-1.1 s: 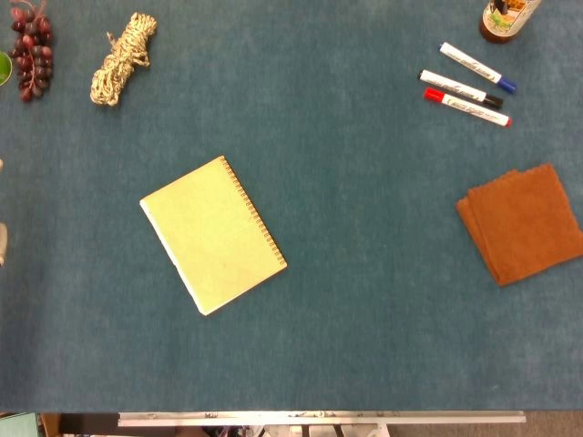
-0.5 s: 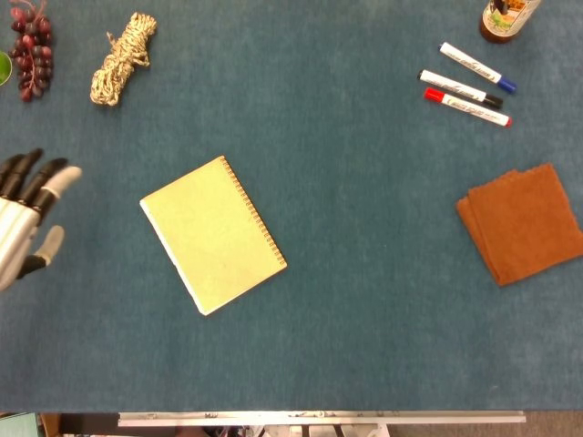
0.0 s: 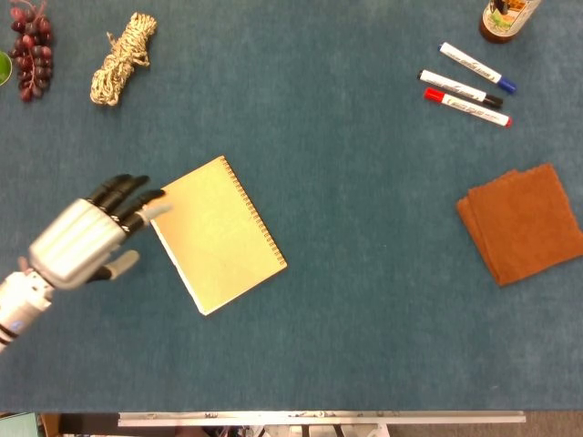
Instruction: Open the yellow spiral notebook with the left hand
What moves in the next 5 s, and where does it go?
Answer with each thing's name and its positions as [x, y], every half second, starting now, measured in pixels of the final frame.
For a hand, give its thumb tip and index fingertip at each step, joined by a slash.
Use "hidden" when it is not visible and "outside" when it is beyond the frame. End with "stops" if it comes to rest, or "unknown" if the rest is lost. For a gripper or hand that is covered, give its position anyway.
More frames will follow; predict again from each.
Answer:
yellow spiral notebook: [213, 235] [213, 235] [213, 235] [216, 235] [237, 232] [257, 225] [270, 219] [256, 221] [206, 224] [173, 222] [195, 232]
left robot hand: [136, 255]/[169, 207] [175, 262]/[213, 230] [177, 259]/[211, 235] [180, 258]/[216, 233] [206, 266]/[230, 241] [237, 257]/[258, 235] [260, 242]/[275, 231] [246, 238]/[256, 234] [185, 232]/[195, 229] [167, 227]/[176, 226] [253, 236]/[265, 239]

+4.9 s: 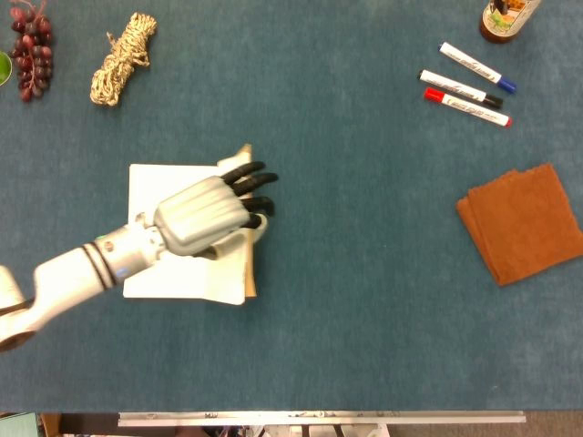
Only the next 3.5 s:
yellow spiral notebook: [189, 229] [220, 242] [223, 264] stops
left robot hand: [244, 236]/[256, 239] [288, 239]/[300, 237] [296, 247]/[320, 229] [287, 235]/[325, 179] [250, 216]/[281, 156] [182, 187]/[208, 123] [71, 197]/[77, 131] [10, 218]/[2, 157]

